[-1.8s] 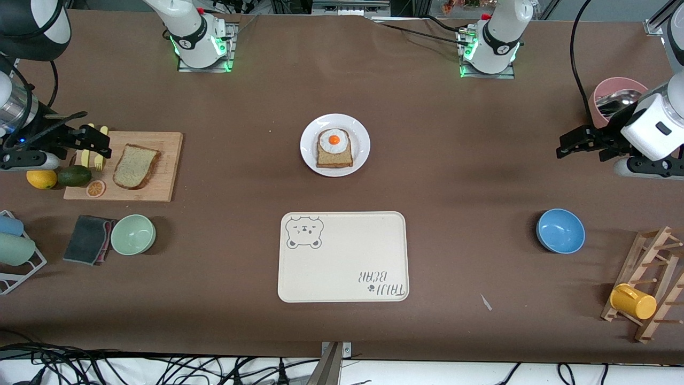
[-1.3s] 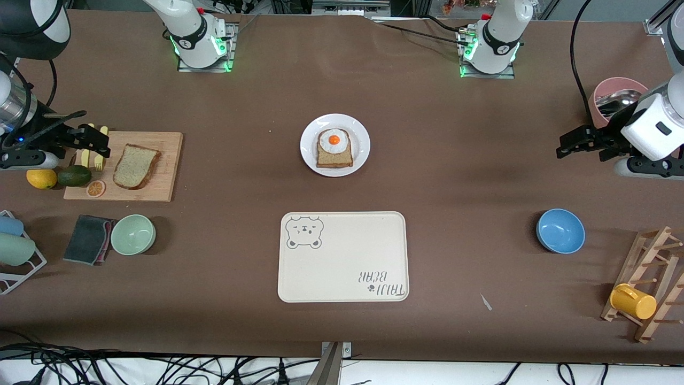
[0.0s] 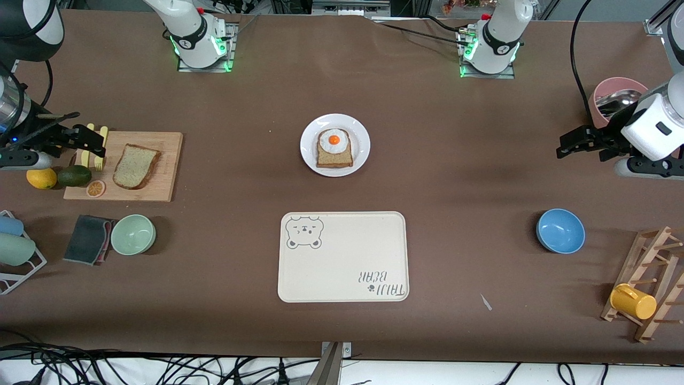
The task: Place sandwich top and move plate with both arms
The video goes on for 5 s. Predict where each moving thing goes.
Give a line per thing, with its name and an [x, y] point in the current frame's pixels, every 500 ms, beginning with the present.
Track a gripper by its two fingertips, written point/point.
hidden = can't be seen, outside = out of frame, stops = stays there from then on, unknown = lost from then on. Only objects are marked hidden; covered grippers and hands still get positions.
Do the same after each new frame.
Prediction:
robot's right gripper: [61, 154]/[102, 154] [61, 154]/[102, 154] [60, 153]/[101, 154] [58, 153]/[99, 153] [59, 153]/[99, 153] [59, 153]/[99, 153] [64, 153]/[103, 154] [72, 151]/[109, 153] [76, 158]/[113, 159] [105, 164]/[136, 170] [127, 174]/[151, 179]

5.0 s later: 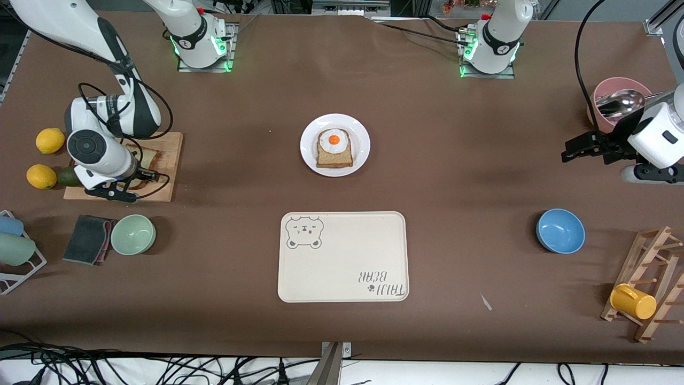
plain bread slice: [136, 167] [136, 167] [136, 167] [136, 167] hidden hidden hidden hidden hidden hidden [338, 143]
robot's right gripper: [127, 174]/[151, 179] [134, 174]/[150, 177] [142, 175]/[145, 176] [141, 176]/[144, 176] [136, 178]/[138, 179] [145, 174]/[148, 174] [213, 167]/[216, 167] [293, 150]/[295, 151] [346, 145]/[348, 145] [340, 149]/[353, 151] [321, 161]/[351, 166]

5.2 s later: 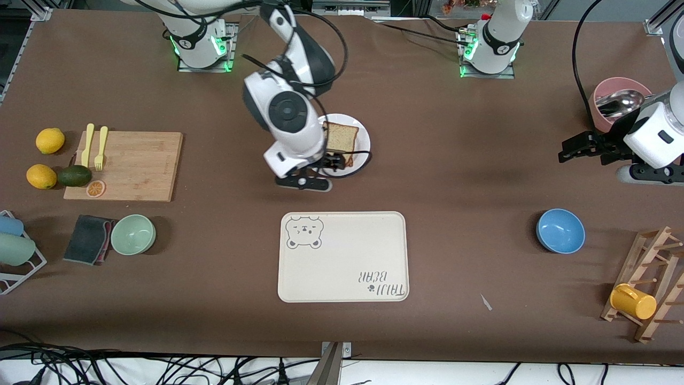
robot's left gripper: [561, 158]/[600, 161] [564, 159]/[603, 161] [563, 159]/[602, 161] [564, 159]/[603, 160] [550, 167]/[586, 167] [523, 170]/[556, 172] [478, 169]/[506, 171] [424, 161]/[448, 163] [395, 159]/[414, 161] [369, 147]/[385, 152] [365, 144]/[380, 152]
robot's right gripper: [300, 165]/[332, 169] [216, 172]/[252, 171] [122, 174]/[159, 172] [78, 152]/[119, 152] [62, 141]/[104, 143] [60, 137]/[101, 140] [58, 135]/[100, 138] [55, 134]/[97, 137] stops

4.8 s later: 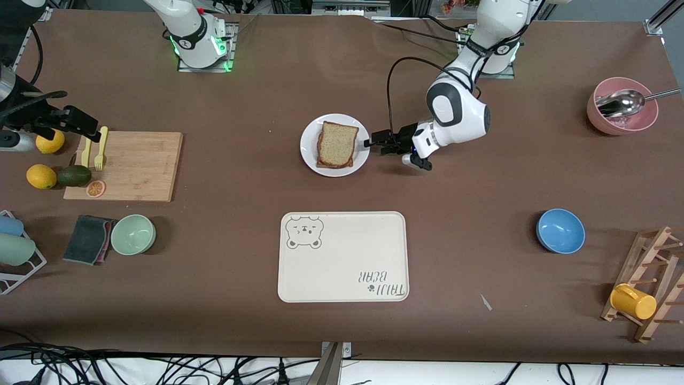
plain bread slice: [338, 143] [338, 143] [338, 143] [338, 143] [338, 143] [338, 143] [337, 143] [337, 144] [340, 150] [343, 165] [336, 184]
white round plate: [336, 144] [336, 144] [336, 144] [336, 144] [336, 144] [335, 144] [333, 144] [334, 145] [338, 151] [341, 166] [332, 185]
toast with fried egg: [335, 149] [335, 149] [335, 149] [335, 149] [335, 149] [334, 149] [333, 149] [334, 150] [337, 156] [340, 170] [333, 189]
robot's left gripper: [364, 144]/[380, 151] [360, 143]/[375, 150] [358, 142]/[371, 148] [358, 142]/[367, 146] [358, 141]/[364, 143] [359, 140]/[361, 141] [358, 140]/[359, 140] [358, 140]/[359, 140] [362, 147]/[363, 147] [367, 159]/[368, 159] [359, 173]/[359, 173]

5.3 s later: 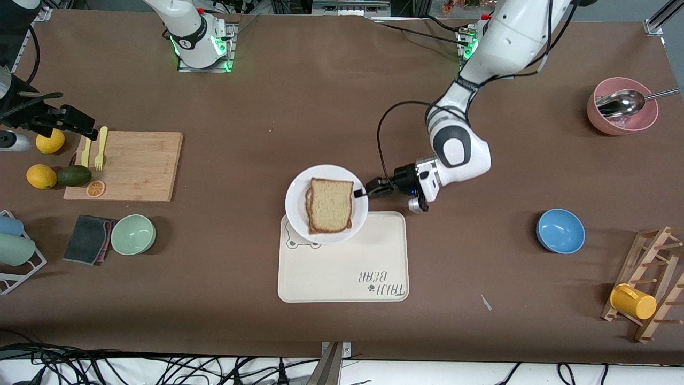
plain bread slice: [331, 205] [342, 241] [347, 251] [346, 250] [348, 252] stops
white round plate: [327, 204] [339, 239] [344, 248] [343, 247] [346, 250] stops
toast with fried egg: [328, 210] [340, 245] [345, 255] [343, 253] [346, 256] stops
robot's left gripper: [354, 196]/[355, 196] [362, 230]/[362, 230] [370, 236]/[370, 236] [367, 235]/[368, 235] [370, 237]/[371, 237] [370, 240]/[373, 239] [369, 240]/[379, 240] [386, 232]/[400, 236] [406, 212]/[424, 218] [445, 178]/[470, 184] [487, 146]/[520, 154]

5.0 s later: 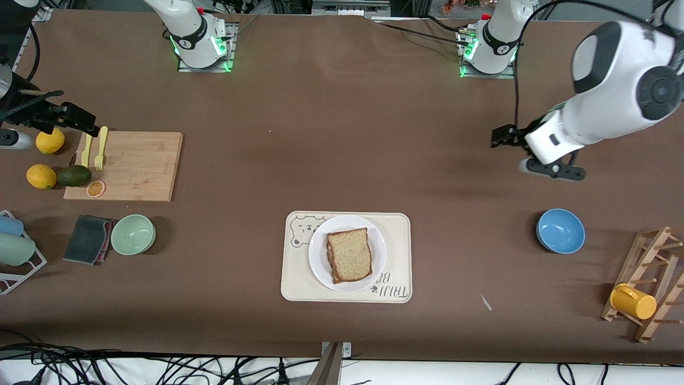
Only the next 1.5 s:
robot's left gripper: [493, 144]/[526, 151] [546, 133]/[586, 137] [563, 142]/[606, 144] [566, 154]/[609, 154]

